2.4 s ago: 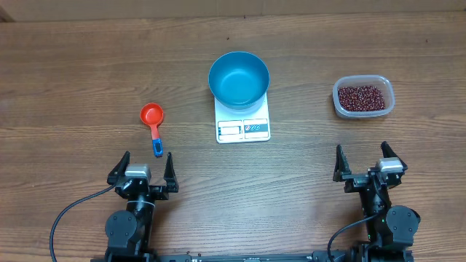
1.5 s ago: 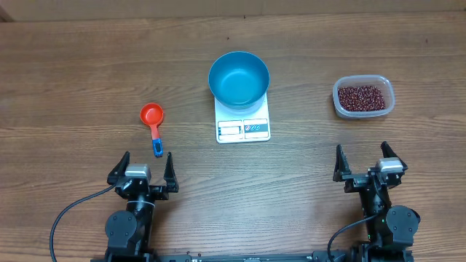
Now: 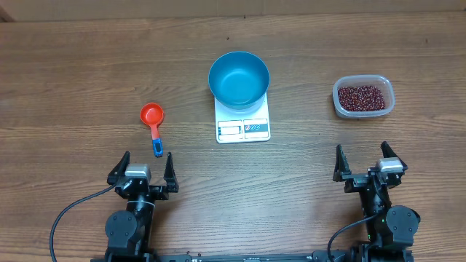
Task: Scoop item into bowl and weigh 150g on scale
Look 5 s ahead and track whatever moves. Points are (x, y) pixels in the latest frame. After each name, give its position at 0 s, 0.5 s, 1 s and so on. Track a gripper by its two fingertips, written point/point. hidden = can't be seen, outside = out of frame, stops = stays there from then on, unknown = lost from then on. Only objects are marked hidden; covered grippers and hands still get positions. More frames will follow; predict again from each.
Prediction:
robot's left gripper: (130, 153)/(169, 154) (130, 153)/(169, 154) (130, 153)/(169, 154) (130, 153)/(169, 154) (130, 153)/(169, 154) (130, 153)/(169, 154) (134, 154)/(173, 156) (134, 159)/(173, 163) (130, 150)/(171, 153) (126, 127)/(169, 132) (124, 118)/(165, 122)

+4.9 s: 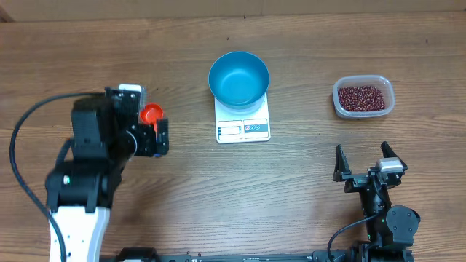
robot's left gripper: (125, 119)/(167, 123) (111, 111)/(150, 113) (108, 98)/(145, 99) (113, 104)/(147, 104) (118, 109)/(151, 109) (122, 111)/(153, 111) (123, 107)/(153, 111) (123, 103)/(153, 108) (123, 100)/(153, 106) (125, 106)/(154, 112) (130, 106)/(158, 114)

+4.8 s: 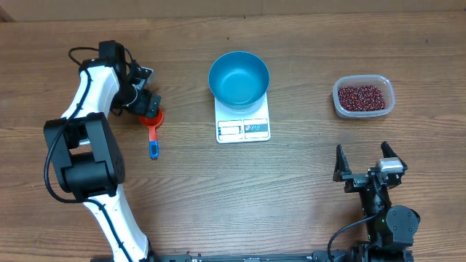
red measuring scoop with blue handle tip: (152, 130) (154, 127) (156, 124) (162, 119) (162, 119) (158, 93) (190, 94) (218, 102) (233, 115) (247, 126) (251, 125)
robot's left gripper: (129, 106)/(158, 113) (132, 111)/(158, 118) (136, 111)/(153, 116) (146, 116)/(146, 116) (143, 116)/(143, 116) (133, 89)/(133, 89) (166, 92)/(167, 92) (192, 103)/(192, 103) (205, 119)/(206, 119) (222, 126)/(223, 126) (225, 125)/(225, 125)

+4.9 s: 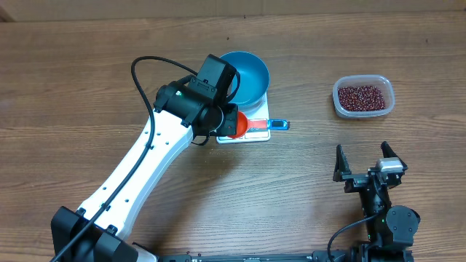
red measuring scoop with blue handle tip: (251, 125) (252, 124) (251, 126) (251, 131) (255, 132) (258, 133) (261, 135) (261, 134) (261, 132) (269, 122) (272, 123)
robot's left gripper: (225, 125)/(225, 125) (225, 124)/(225, 124) (224, 126)/(224, 126) (228, 126)/(228, 126) (239, 123)/(239, 123) (237, 123)/(237, 123) (235, 124)/(235, 124) (235, 123)/(235, 123) (234, 123)/(234, 123) (243, 114)/(243, 114) (249, 121)/(249, 121)
robot's right gripper: (340, 147)/(381, 143) (340, 147)/(381, 143) (340, 147)/(381, 143) (340, 147)/(381, 143) (340, 147)/(381, 143) (331, 150)/(368, 142) (329, 151)/(361, 142) (319, 124)/(343, 121) (300, 124)/(303, 125) (300, 123)/(301, 131) (292, 119)/(297, 129)

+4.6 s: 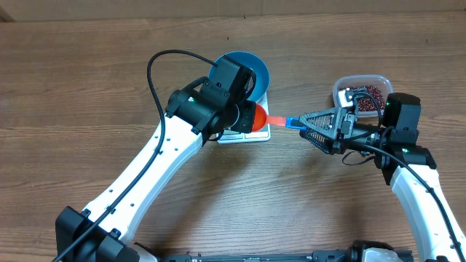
red measuring scoop with blue handle tip: (270, 120) (272, 124) (275, 127) (274, 119) (275, 116) (276, 115) (276, 115) (278, 115) (280, 116) stops
robot's left gripper: (244, 115)/(244, 115) (249, 122)/(250, 122) (249, 123)/(249, 123) (247, 120)/(247, 120) (248, 118)/(248, 118) (250, 118)/(250, 118) (250, 118)/(250, 118) (251, 116)/(251, 116) (254, 116)/(254, 116) (255, 117)/(255, 117) (237, 117)/(274, 117)
robot's right gripper: (300, 122)/(301, 131) (287, 119)/(293, 127) (283, 120)/(288, 122) (283, 122)/(286, 117) (283, 122)/(286, 117) (284, 119)/(287, 114) (284, 118)/(287, 114) (284, 118)/(287, 114) stops

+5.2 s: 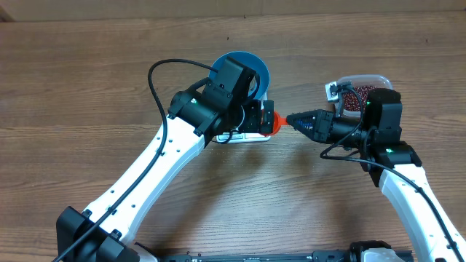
red measuring scoop with blue handle tip: (287, 122) (301, 136) (328, 137) stops
robot's left gripper: (236, 119)/(273, 119) (235, 120)/(272, 122) (234, 121)/(271, 123) (249, 125)/(249, 125) (246, 124)/(246, 124) (245, 132)/(245, 132) (247, 135)/(247, 135) (250, 133)/(251, 133) (248, 132)/(249, 132) (247, 129)/(247, 129) (247, 127)/(247, 127)
robot's right gripper: (289, 120)/(289, 120) (306, 134)/(306, 134) (332, 137)/(332, 137) stops

